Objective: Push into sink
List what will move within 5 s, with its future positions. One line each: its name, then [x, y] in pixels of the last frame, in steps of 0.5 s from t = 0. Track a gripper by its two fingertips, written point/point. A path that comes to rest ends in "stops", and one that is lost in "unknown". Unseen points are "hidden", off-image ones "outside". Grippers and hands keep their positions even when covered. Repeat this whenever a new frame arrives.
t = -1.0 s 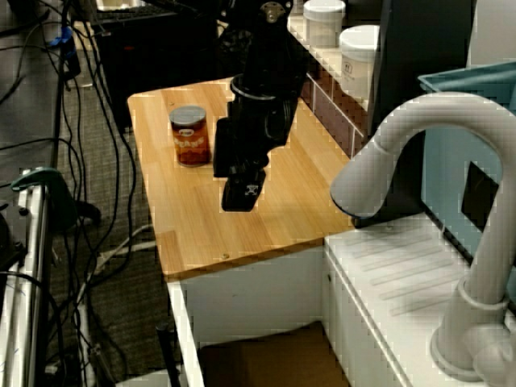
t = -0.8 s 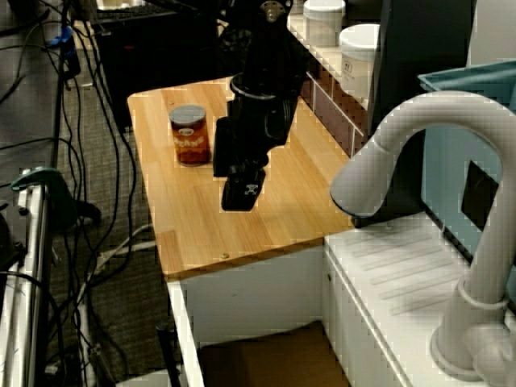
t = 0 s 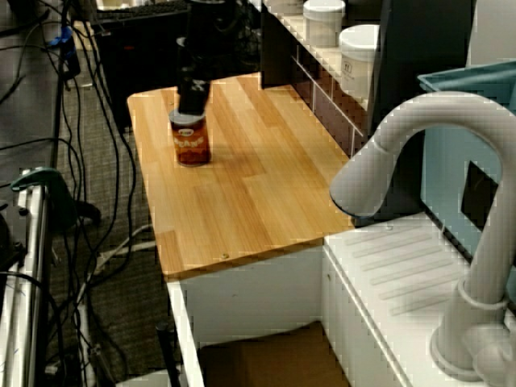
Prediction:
orange-labeled can: [190, 136] [190, 136] [190, 136] [190, 136] [191, 136] [194, 139] [205, 152] [212, 160] [231, 178] [254, 198] [259, 202]
black robot gripper: [190, 112]/[185, 90] [157, 103]/[176, 88] [139, 94]/[164, 84] [159, 104]/[184, 95] [162, 119]/[188, 111] [153, 138]/[180, 128] [164, 152]/[191, 143] [160, 160]/[188, 157] [168, 178]/[199, 176] [180, 197]/[213, 196] [181, 179]/[213, 180]

